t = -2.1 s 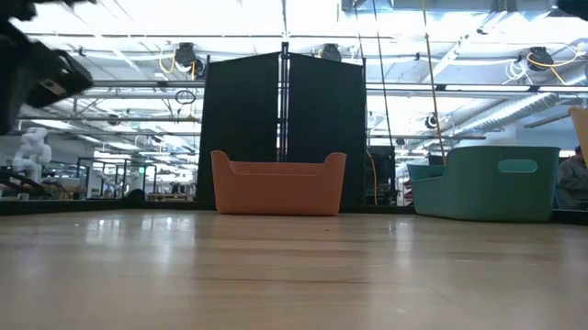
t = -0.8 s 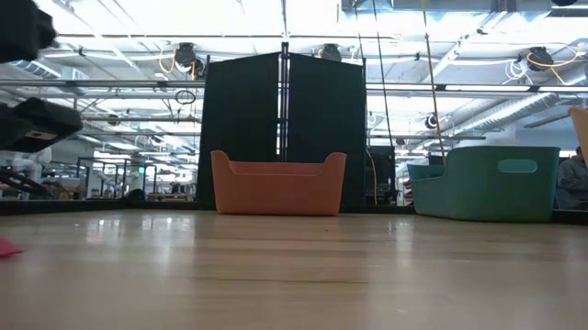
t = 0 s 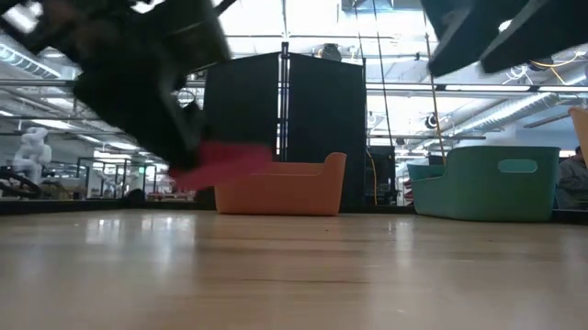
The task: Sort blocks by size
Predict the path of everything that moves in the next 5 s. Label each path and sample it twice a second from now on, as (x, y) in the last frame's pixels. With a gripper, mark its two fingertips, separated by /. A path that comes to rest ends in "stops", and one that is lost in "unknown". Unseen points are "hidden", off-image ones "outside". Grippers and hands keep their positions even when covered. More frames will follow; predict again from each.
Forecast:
red block: (219, 165) (301, 100) (313, 85) (317, 79) (319, 76) (340, 68) (397, 30) hidden hidden hidden hidden
robot's left gripper: (203, 184)/(188, 173) (287, 120)/(281, 99) (301, 107)/(296, 85) (308, 96)/(303, 72) (309, 97)/(303, 68) (299, 107)/(284, 55) (248, 106)/(229, 58) (171, 87)/(113, 18) (48, 69)/outside outside outside
robot's right gripper: (477, 66)/(435, 69) (375, 110)/(355, 94) (332, 94)/(318, 78) (321, 86)/(316, 80) (320, 84)/(317, 81) (334, 82)/(330, 78) (416, 34)/(410, 34) outside outside outside outside

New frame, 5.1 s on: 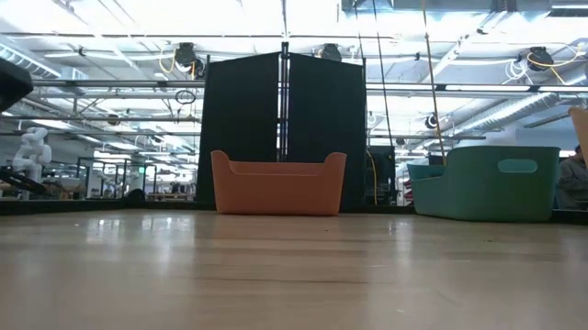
blue block: hidden hidden (7, 251) hidden hidden hidden hidden hidden (363, 13) hidden hidden
robot's left gripper: outside outside outside (110, 192)/(83, 185) (297, 24)/outside outside outside outside outside (340, 36)/outside (263, 21)/outside

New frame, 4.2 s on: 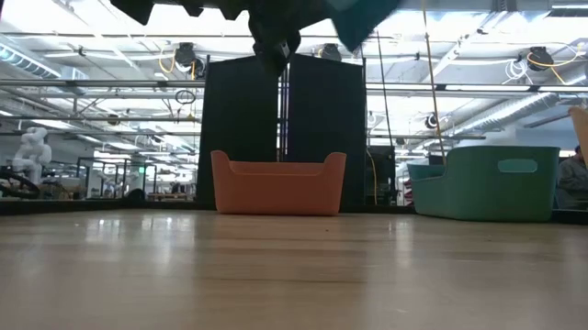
robot's left gripper: outside (308, 53)/(310, 12) (236, 6)/outside (183, 47)/(181, 24) (185, 63)/(180, 49) (198, 66)/(197, 58) (200, 19)/(199, 10) (197, 29)/(198, 19) (206, 69)/(205, 59) (213, 84)/(211, 74) (217, 76)/(215, 65)
robot's right gripper: outside outside outside outside outside outside outside (510, 16)/(504, 25) (498, 43)/(495, 49) (472, 46)/(470, 53) (436, 23)/(433, 31)

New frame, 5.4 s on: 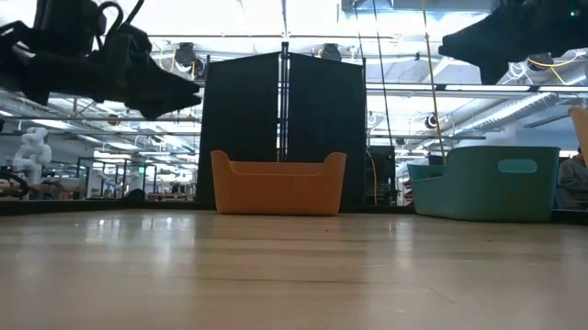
robot's left gripper: (202, 98)/(199, 87) (191, 114)/(189, 108) (188, 105)/(187, 103) (182, 94)/(182, 94) (179, 90)/(179, 90) (172, 88)/(172, 88) (168, 68)/(168, 68) (162, 67)/(162, 67) (158, 63)/(158, 63) (148, 65)/(148, 65) (153, 83)/(153, 83)
robot's right gripper: (442, 42)/(439, 49) (445, 58)/(443, 63) (459, 56)/(458, 57) (465, 66)/(465, 66) (459, 85)/(459, 85) stops

